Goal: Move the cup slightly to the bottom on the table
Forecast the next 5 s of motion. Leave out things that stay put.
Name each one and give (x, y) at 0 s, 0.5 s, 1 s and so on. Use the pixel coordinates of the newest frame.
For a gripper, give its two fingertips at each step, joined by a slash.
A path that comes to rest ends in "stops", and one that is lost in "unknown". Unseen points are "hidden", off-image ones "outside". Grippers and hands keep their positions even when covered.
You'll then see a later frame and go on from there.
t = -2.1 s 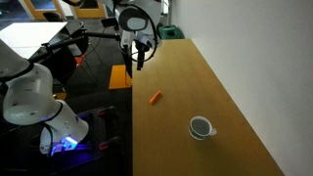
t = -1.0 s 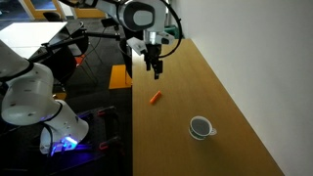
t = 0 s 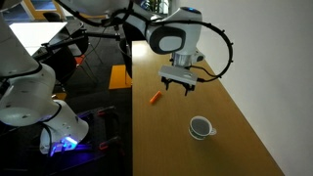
gripper: (185, 94)/(168, 89) (191, 97)/(174, 93) (193, 103)/(175, 98) (197, 111)/(179, 106) (196, 114)/(180, 110) (200, 118)/(184, 114) (199, 123)/(183, 119) (198, 126)/(183, 122) stops

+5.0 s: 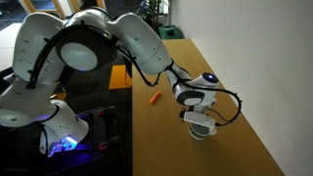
white and green cup: (201, 128) (201, 128) (201, 128) (201, 128) (201, 129) (201, 129) (198, 129) (192, 128) (186, 127) (179, 127) (175, 127)
gripper: (199, 125)/(184, 121) (198, 127)/(184, 123) (194, 127)/(187, 126) (191, 127)/(190, 126) (191, 127)/(190, 126) (191, 127)/(189, 126) (188, 127)/(187, 126) (184, 125)/(182, 125) (178, 125)/(177, 124) (170, 125)/(168, 124) (161, 125)/(159, 125)

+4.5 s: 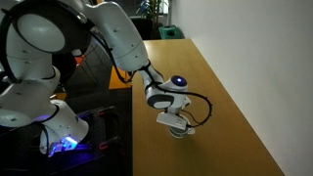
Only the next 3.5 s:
white and green cup: (179, 127) (175, 127) (171, 128) (167, 128) stops
gripper: (171, 125)/(169, 124) (161, 125)/(160, 125) (158, 126)/(154, 125) (157, 127)/(150, 124) (158, 127)/(149, 123) (161, 126)/(149, 121) (168, 116)/(156, 108) (169, 108)/(157, 100)

